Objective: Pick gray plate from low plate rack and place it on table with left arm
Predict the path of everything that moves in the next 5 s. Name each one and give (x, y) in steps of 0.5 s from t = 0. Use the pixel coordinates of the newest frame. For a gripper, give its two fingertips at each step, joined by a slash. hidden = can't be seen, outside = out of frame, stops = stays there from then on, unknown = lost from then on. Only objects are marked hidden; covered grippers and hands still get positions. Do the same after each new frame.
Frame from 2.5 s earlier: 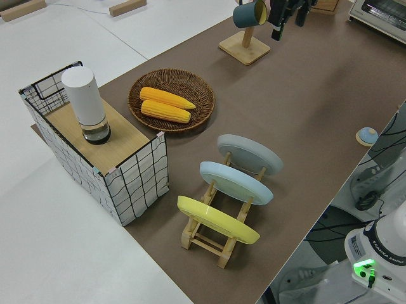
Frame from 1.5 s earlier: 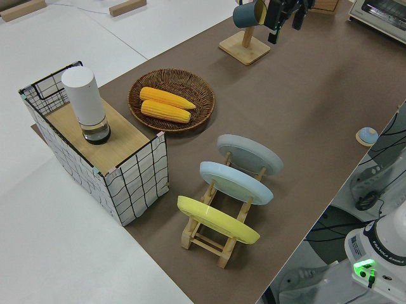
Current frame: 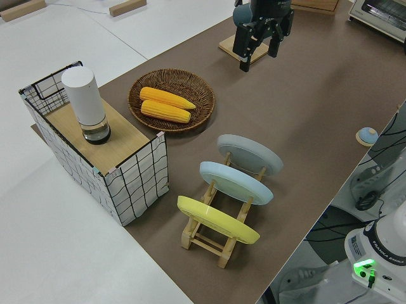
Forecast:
robot's left gripper: (270, 57)/(244, 70) (261, 72)/(235, 85) (250, 95)/(225, 109) (249, 107)/(224, 121) (250, 118)/(225, 131) (250, 129)/(226, 143) (250, 136)/(226, 151) (250, 138)/(227, 153) (250, 139)/(227, 153) (250, 139)/(226, 153) (246, 144)/(229, 154)

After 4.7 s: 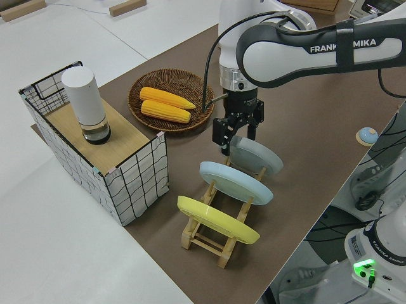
gray plate: (250, 155) (251, 154) (252, 152) (252, 150) (255, 140) (259, 126) (266, 120) (274, 116) (281, 113) (280, 120) (279, 128)
robot's left gripper: (250, 139)/(226, 153) (243, 147)/(233, 154) (240, 149)/(236, 151) (240, 146)/(238, 147) (240, 129)/(238, 131) (243, 119)/(241, 120) (261, 105)/(259, 107) (273, 103)/(271, 105) (268, 111)/(266, 113) (266, 125)/(264, 126) (266, 129)/(264, 131)

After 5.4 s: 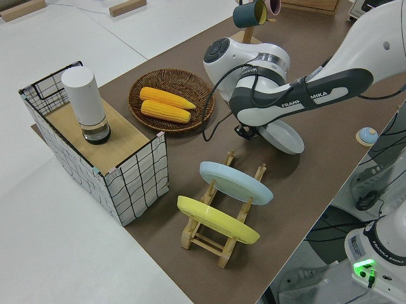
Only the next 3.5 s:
robot's left gripper: (264, 133)/(262, 135) (265, 133)/(261, 137) (271, 126)/(250, 142) (265, 114)/(241, 129) (257, 88)/(232, 103) (257, 56)/(232, 69) (266, 33)/(244, 49) (275, 31)/(252, 41)

